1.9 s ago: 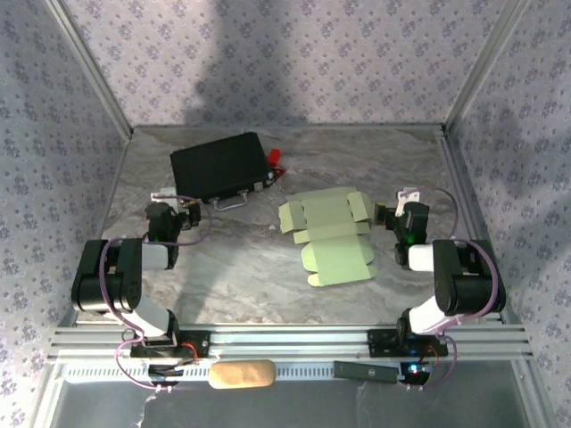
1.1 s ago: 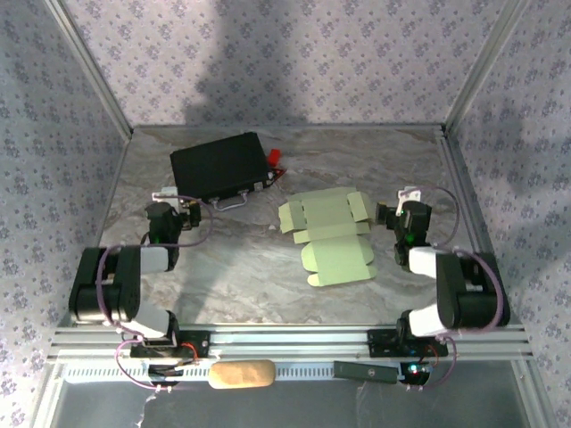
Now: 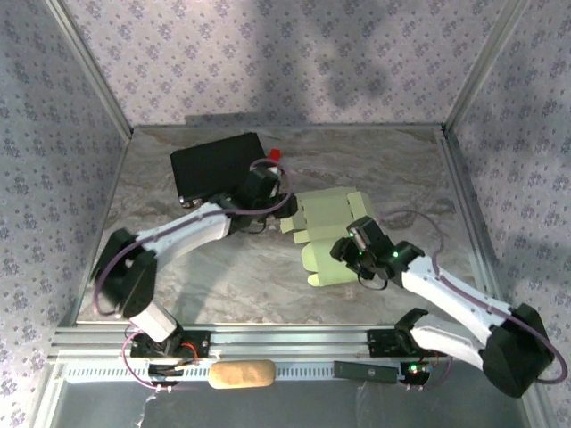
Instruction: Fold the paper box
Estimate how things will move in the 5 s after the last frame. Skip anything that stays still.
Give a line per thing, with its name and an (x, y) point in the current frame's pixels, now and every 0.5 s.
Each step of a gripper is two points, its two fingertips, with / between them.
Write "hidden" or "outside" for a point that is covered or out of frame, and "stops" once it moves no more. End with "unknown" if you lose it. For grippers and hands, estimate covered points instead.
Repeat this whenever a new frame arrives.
robot's left gripper: (278, 207)/(293, 205) (288, 208)/(298, 208) (280, 228)/(289, 227) (294, 250)/(300, 246) (278, 215)/(290, 208) (275, 224)/(288, 219) (282, 236)/(293, 233) (294, 222)/(305, 220) stops
robot's right gripper: (336, 253)/(352, 264) (343, 268)/(357, 285) (354, 253)/(366, 271) (381, 224)/(395, 243) (368, 219)/(385, 231) (346, 228)/(360, 238) (374, 241)/(388, 259) (381, 252)/(393, 273) (381, 254)/(389, 272) (373, 240)/(378, 255) (375, 235)/(380, 249)

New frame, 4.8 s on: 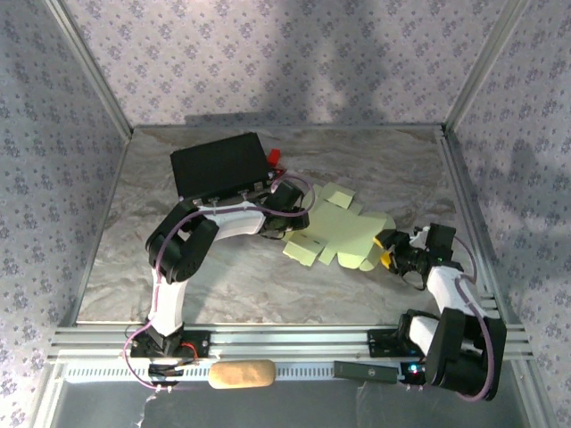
light green paper box: (339, 228) (339, 228) (358, 202) (378, 175) (371, 173) (359, 179) (344, 185) (343, 185) (287, 153) (279, 154) (271, 155)
robot's left gripper: (294, 224)/(304, 222) (293, 223)/(303, 221) (293, 223)/(303, 221) (279, 200)/(299, 198) (306, 217)/(332, 236) (316, 197)/(350, 221) (312, 183)/(343, 201) (328, 181)/(332, 183) (262, 148)/(263, 148) (239, 147)/(239, 147) (236, 146)/(236, 146)
robot's right gripper: (374, 238)/(378, 253) (377, 233)/(380, 245) (375, 243)/(375, 244) (384, 186)/(384, 186) (366, 156)/(366, 156) (358, 166)/(358, 167) (351, 168)/(351, 169) (348, 167)/(348, 167) (370, 164)/(378, 182) (320, 184)/(327, 197) (301, 185)/(306, 195)

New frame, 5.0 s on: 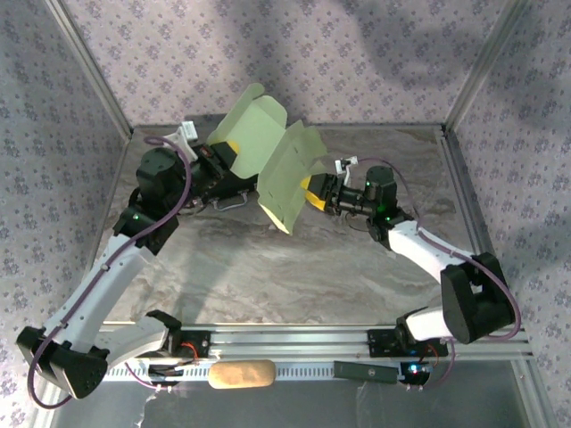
light green paper box: (271, 155) (268, 144) (265, 144) (262, 146) (259, 148) (257, 147) (256, 150) (257, 152) (268, 165) (300, 225) (307, 244)
robot's left gripper: (236, 146)/(236, 146) (229, 134)/(229, 134) (226, 134)/(226, 133) (223, 137)/(223, 137) (223, 138)/(223, 138) (223, 138)/(223, 138) (221, 141)/(221, 141) (220, 141)/(220, 140) (208, 165)/(220, 148) (196, 186)/(214, 173) (224, 204)/(241, 197)
robot's right gripper: (301, 185)/(306, 195) (304, 192)/(308, 202) (298, 182)/(300, 190) (297, 180)/(298, 187) (293, 180)/(295, 186) (292, 185)/(294, 189) (293, 179)/(295, 183) (290, 183)/(291, 186) (307, 179)/(308, 180) (338, 222)/(339, 222) (340, 220)/(340, 220)

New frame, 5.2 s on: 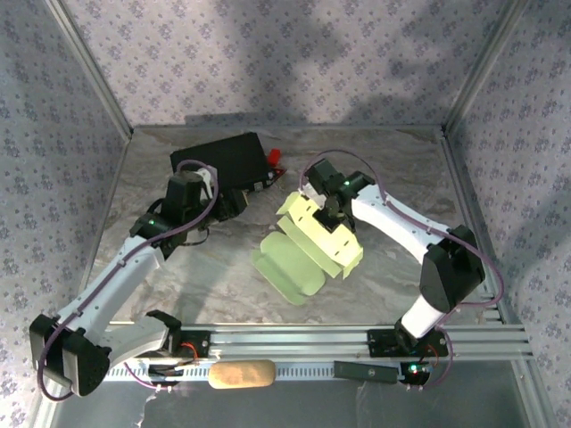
light green paper box: (308, 247) (295, 234) (288, 241) (289, 247) (286, 247) (286, 249) (286, 251) (285, 254) (285, 255) (287, 246) (286, 246)
robot's left gripper: (226, 205)/(243, 199) (226, 187)/(237, 179) (214, 217)/(226, 208) (235, 232)/(241, 213) (217, 219)/(236, 221) (231, 222)/(251, 232) (244, 225)/(244, 225) (239, 229)/(239, 229) (241, 228)/(241, 228) (239, 229)/(239, 229) (237, 231)/(237, 231)
robot's right gripper: (331, 216)/(331, 216) (304, 194)/(304, 193) (287, 207)/(287, 207) (284, 210)/(284, 210) (285, 210)/(285, 209) (286, 215)/(286, 214) (287, 216)/(287, 215) (288, 210)/(300, 194) (291, 205)/(304, 222) (288, 211)/(291, 228) (281, 198)/(284, 215)

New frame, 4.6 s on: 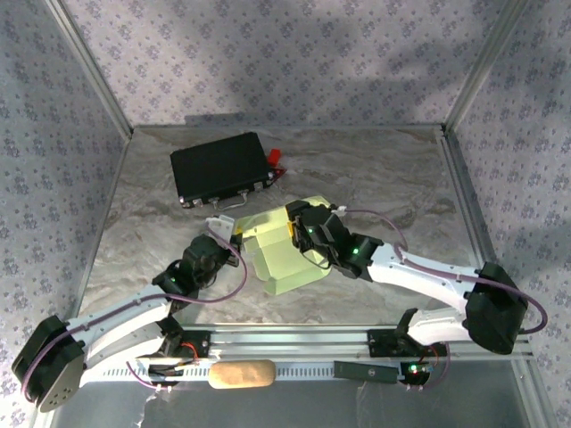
light green paper box: (287, 243) (286, 246) (285, 245) (285, 241) (288, 241) (290, 241) (291, 241) (293, 239) (299, 231) (305, 223) (305, 229)
robot's left gripper: (238, 229)/(239, 230) (237, 231)/(237, 231) (236, 232)/(236, 232) (236, 233)/(236, 233) (229, 214)/(239, 214) (253, 220)/(267, 218) (258, 218)/(272, 213) (254, 222)/(269, 214) (262, 220)/(275, 211) (217, 214)/(221, 209) (230, 221)/(235, 217)
robot's right gripper: (287, 208)/(289, 223) (279, 197)/(282, 214) (273, 199)/(276, 209) (274, 205)/(274, 208) (279, 207)/(279, 208) (279, 205)/(279, 205) (280, 206)/(280, 207) (282, 206)/(282, 207) (282, 206)/(282, 207) (308, 192)/(308, 193) (303, 199)/(303, 200)

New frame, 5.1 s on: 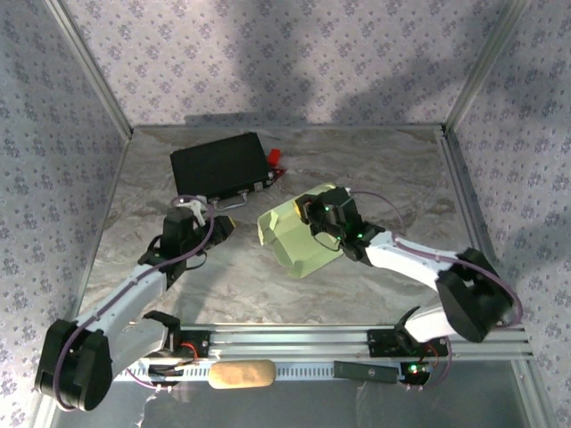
light green paper box: (305, 230) (297, 229) (297, 228) (295, 226) (294, 224) (294, 223) (292, 223) (291, 223) stops
robot's left gripper: (228, 225)/(232, 222) (220, 240)/(225, 238) (235, 242)/(243, 242) (247, 239)/(255, 242) (257, 245)/(265, 250) (258, 242)/(266, 246) (263, 232)/(272, 236) (257, 228)/(268, 231) (254, 225)/(265, 228) (252, 223)/(265, 225) (252, 222)/(261, 223)
robot's right gripper: (295, 201)/(296, 202) (283, 207)/(283, 207) (283, 209)/(283, 210) (279, 206)/(279, 206) (279, 205)/(279, 206) (278, 205)/(278, 205) (275, 206)/(275, 206) (275, 205)/(275, 206) (273, 203)/(273, 203) stops

